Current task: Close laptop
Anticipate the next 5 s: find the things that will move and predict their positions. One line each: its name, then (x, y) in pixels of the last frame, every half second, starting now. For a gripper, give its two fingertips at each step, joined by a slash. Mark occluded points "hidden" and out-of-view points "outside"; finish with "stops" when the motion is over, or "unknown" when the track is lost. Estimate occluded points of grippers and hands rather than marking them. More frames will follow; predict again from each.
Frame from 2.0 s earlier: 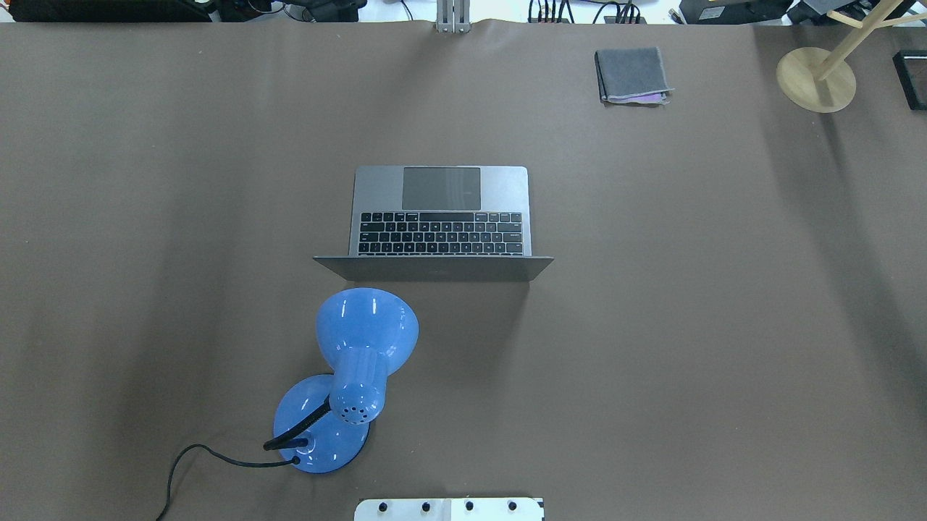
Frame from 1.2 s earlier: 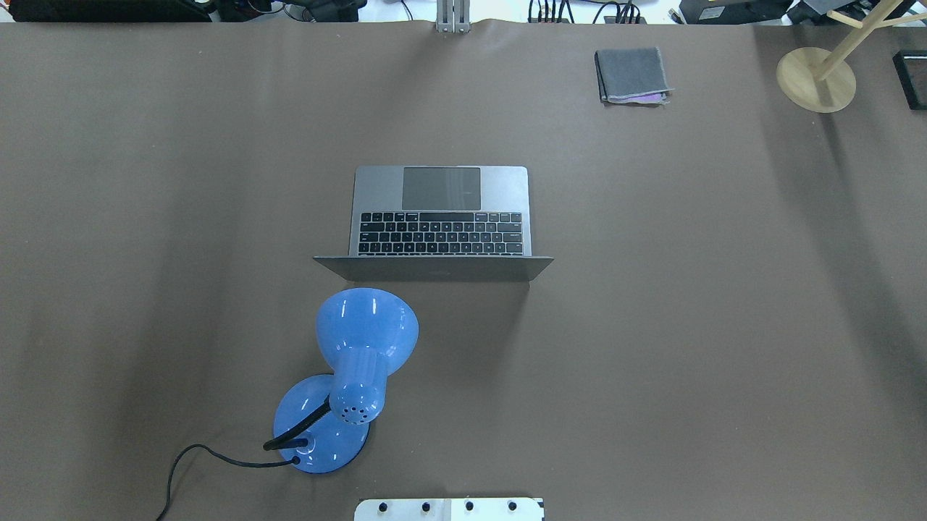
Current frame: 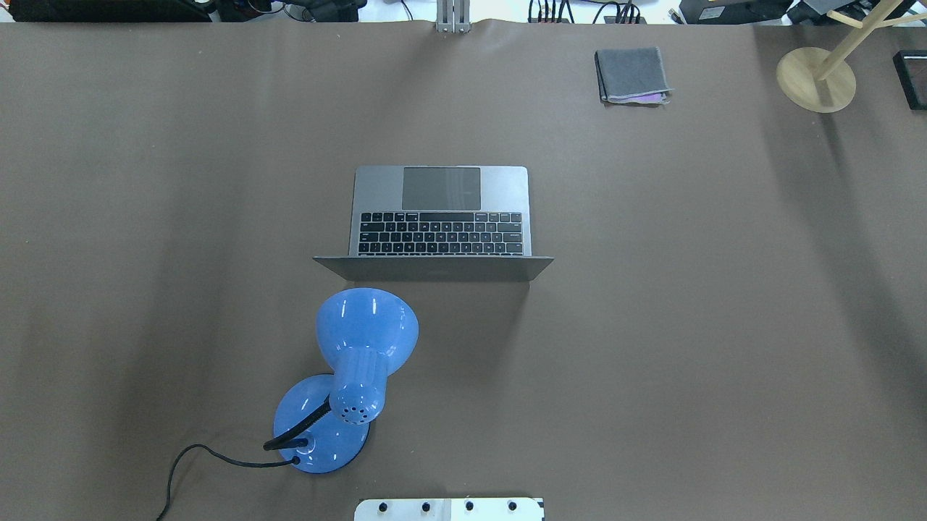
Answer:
robot's left gripper: outside outside outside outside/(40, 142) (142, 184)/(190, 180) (231, 244)/(243, 244) (277, 292)/(277, 292) (302, 322)/(302, 322) (332, 336)/(332, 336) (352, 333)/(352, 333) (353, 262)/(353, 262)
robot's right gripper: outside outside outside (852, 129)/(902, 130) (769, 166)/(809, 166) (708, 248)/(715, 248) (659, 300)/(659, 300) (605, 329)/(605, 329) (554, 336)/(554, 336) (529, 310)/(529, 310) (520, 266)/(520, 266)

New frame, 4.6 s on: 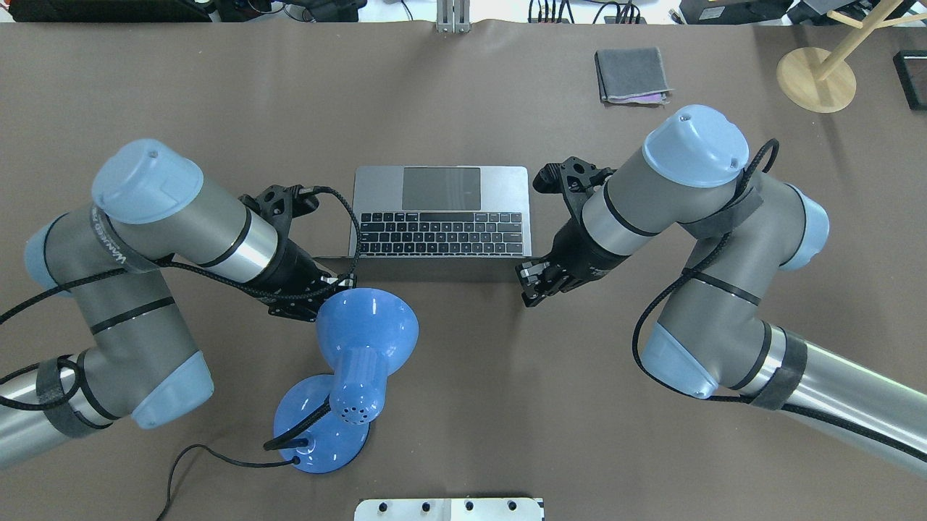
robot's left gripper: (353, 322)/(353, 322) (356, 246)/(356, 246) (366, 200)/(366, 200) (372, 185)/(372, 185) (373, 182)/(373, 182) (376, 191)/(376, 191) (379, 198)/(379, 198) (383, 170)/(383, 170) (335, 130)/(344, 126) (161, 105)/(210, 94) outside/(22, 151)
robot's right gripper: (527, 301)/(527, 301) (520, 257)/(520, 257) (522, 211)/(522, 211) (508, 184)/(508, 184) (499, 175)/(499, 175) (496, 180)/(496, 180) (492, 163)/(492, 163) (514, 130)/(514, 130) (580, 89)/(601, 93) (701, 69)/(750, 72) (850, 119)/(904, 112)

